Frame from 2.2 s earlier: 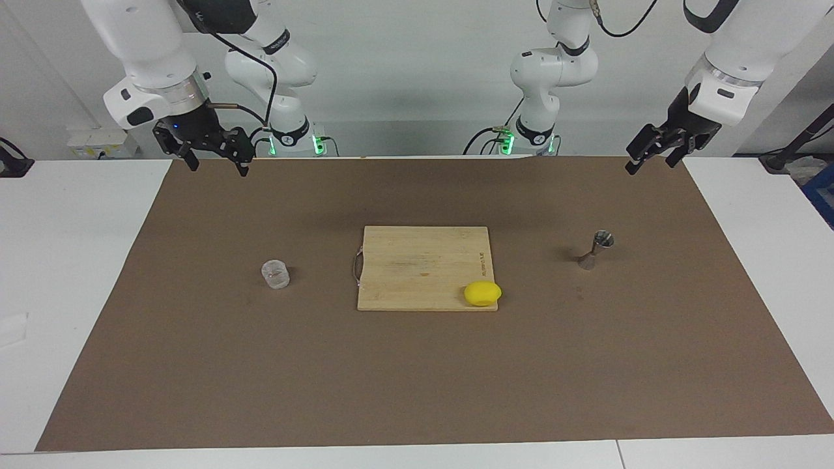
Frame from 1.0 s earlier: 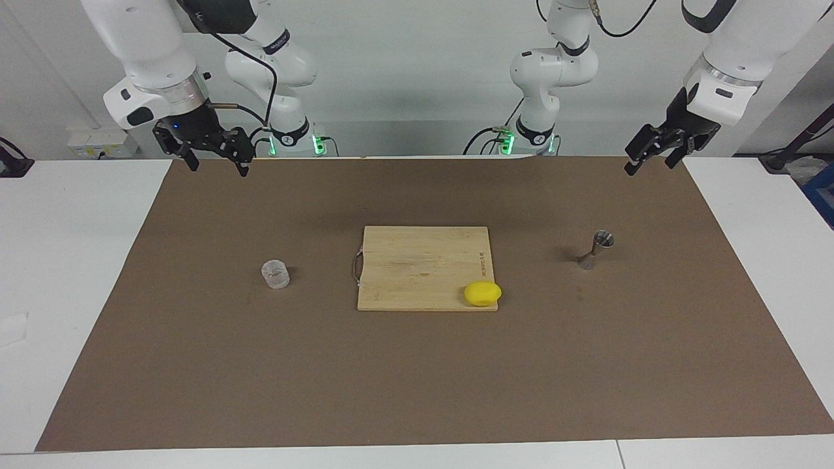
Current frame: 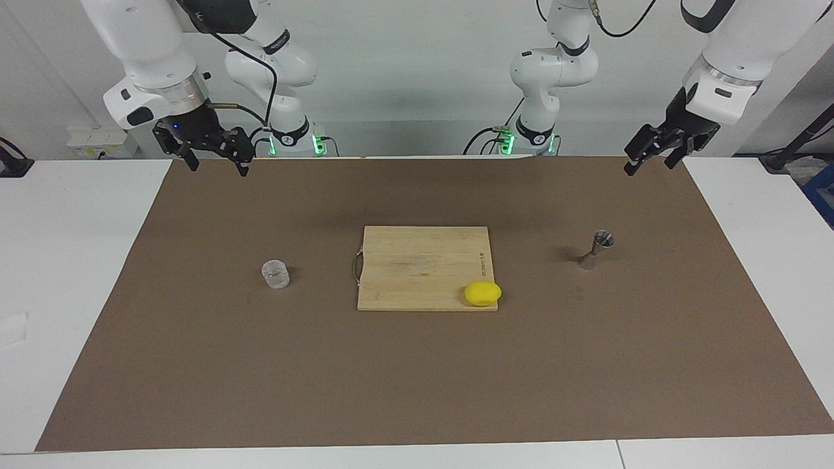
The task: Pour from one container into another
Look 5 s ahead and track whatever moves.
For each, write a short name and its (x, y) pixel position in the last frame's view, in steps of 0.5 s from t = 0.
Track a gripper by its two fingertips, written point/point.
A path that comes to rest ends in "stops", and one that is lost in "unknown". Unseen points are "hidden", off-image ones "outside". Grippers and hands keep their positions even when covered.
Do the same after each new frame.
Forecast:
robot's left gripper: (632, 171)/(669, 164) (632, 171)/(670, 165) (633, 172)/(670, 166) (644, 202)/(681, 195) (648, 232)/(683, 225) (660, 253)/(693, 243) (664, 256)/(697, 247) (643, 259)/(677, 250) (587, 247)/(625, 243) (574, 241)/(610, 239) (600, 239)/(629, 247)

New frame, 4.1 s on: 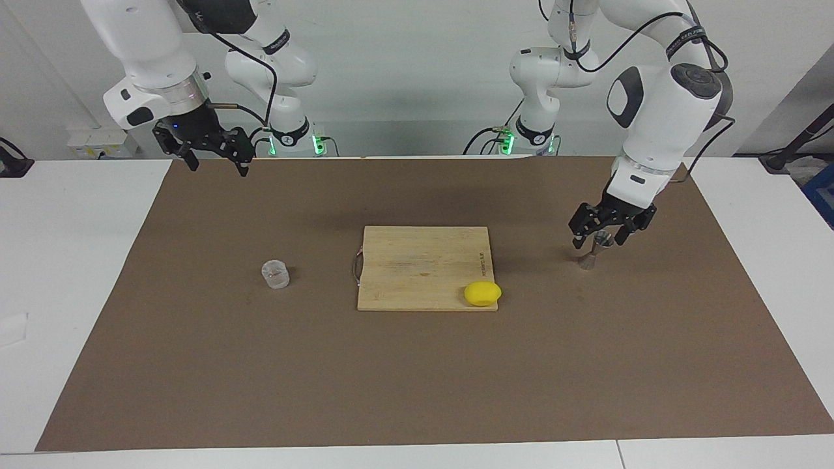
robot's left gripper: (580, 245)/(619, 242) (576, 240)/(610, 239) (604, 239)/(633, 249) (609, 238)/(632, 260) (597, 243)/(617, 275) (603, 239)/(624, 275) (603, 228)/(621, 263) (604, 230)/(624, 262) (599, 230)/(618, 261) (599, 230)/(618, 261) (611, 231)/(633, 262)

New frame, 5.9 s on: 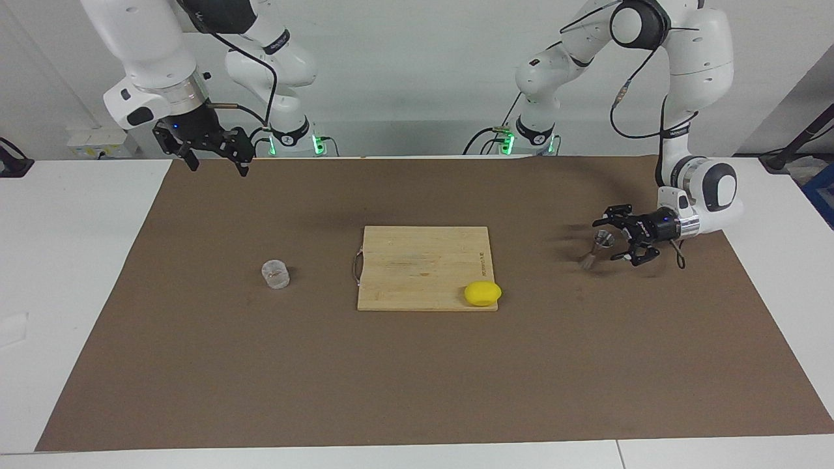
metal jigger: (596, 250) (596, 250) (597, 251) (582, 253) (548, 254) (510, 254) (481, 251) (454, 248) (425, 250) (410, 252) (406, 254)
robot's left gripper: (596, 226)/(613, 257) (595, 230)/(608, 254) (596, 234)/(605, 251) (588, 237)/(597, 254) (548, 237)/(554, 256) (511, 236)/(515, 256) (480, 235)/(482, 254) (459, 231)/(464, 251) (413, 232)/(419, 250) (399, 235)/(406, 252) (395, 238)/(402, 254)

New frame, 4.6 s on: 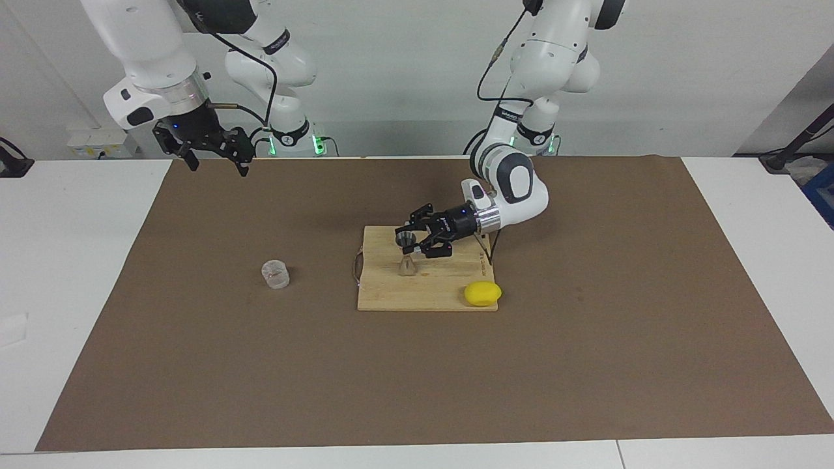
robot's left gripper: (397, 235)/(404, 252) (395, 238)/(402, 255) (406, 240)/(420, 269) (434, 244)/(450, 273) (464, 237)/(479, 266) (529, 226)/(541, 254) (598, 212)/(609, 242) (635, 214)/(647, 247) (642, 202)/(658, 238) (644, 190)/(668, 227) (648, 185)/(687, 211)
robot's right gripper: (197, 167)/(243, 172) (197, 167)/(243, 172) (197, 167)/(243, 172) (197, 166)/(241, 175) (211, 177)/(239, 197) (223, 204)/(231, 232) (237, 240)/(236, 272) (254, 246)/(250, 278) (263, 255)/(258, 286) (270, 260)/(264, 290) (274, 262)/(269, 289)

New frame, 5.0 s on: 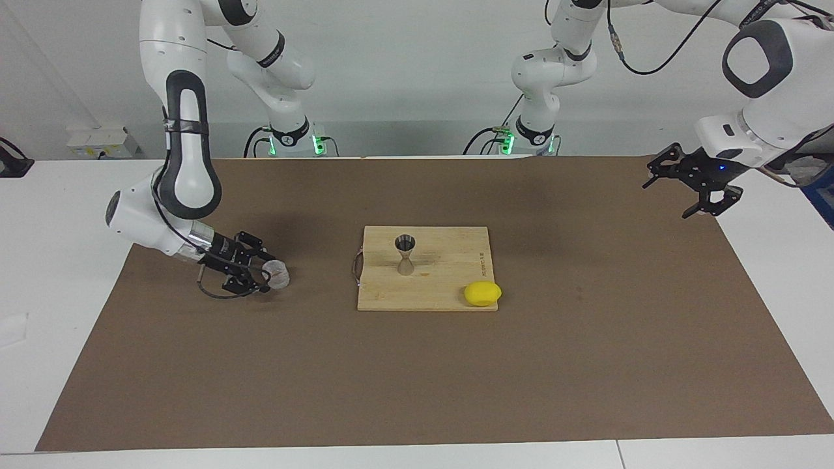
small clear cup: (275, 274) (278, 275) (294, 271) (334, 265) (365, 258) (380, 252) (380, 249) (379, 245) (384, 243) stops
robot's left gripper: (648, 186)/(685, 212) (643, 177)/(687, 188) (667, 193)/(704, 187) (682, 205)/(714, 195) (674, 203)/(707, 193) (662, 198)/(696, 188) (644, 184)/(680, 176) stops
robot's right gripper: (273, 261)/(268, 289) (286, 268)/(283, 285) (294, 266)/(292, 283) (338, 259)/(336, 277) (379, 250)/(377, 267) (387, 244)/(391, 260) (382, 240)/(391, 253) (381, 240)/(393, 252) stops

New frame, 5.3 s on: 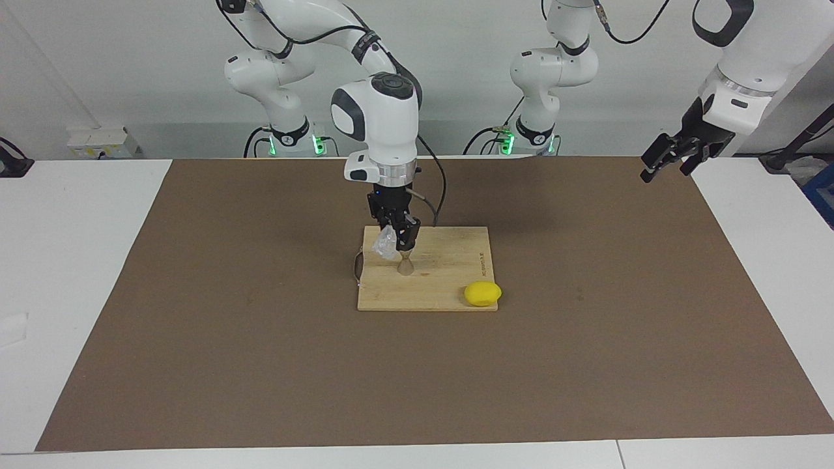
small clear cup: (386, 241) (377, 248) (349, 262) (308, 274) (286, 280) (280, 283) stops
robot's right gripper: (386, 238)/(400, 249) (383, 239)/(393, 253) (353, 253)/(358, 269) (307, 270)/(306, 287) (286, 274)/(285, 291) (286, 272)/(285, 292) (279, 263)/(276, 294) (254, 249)/(256, 276) (257, 247)/(283, 263) (260, 250)/(298, 256) (237, 219)/(280, 225)

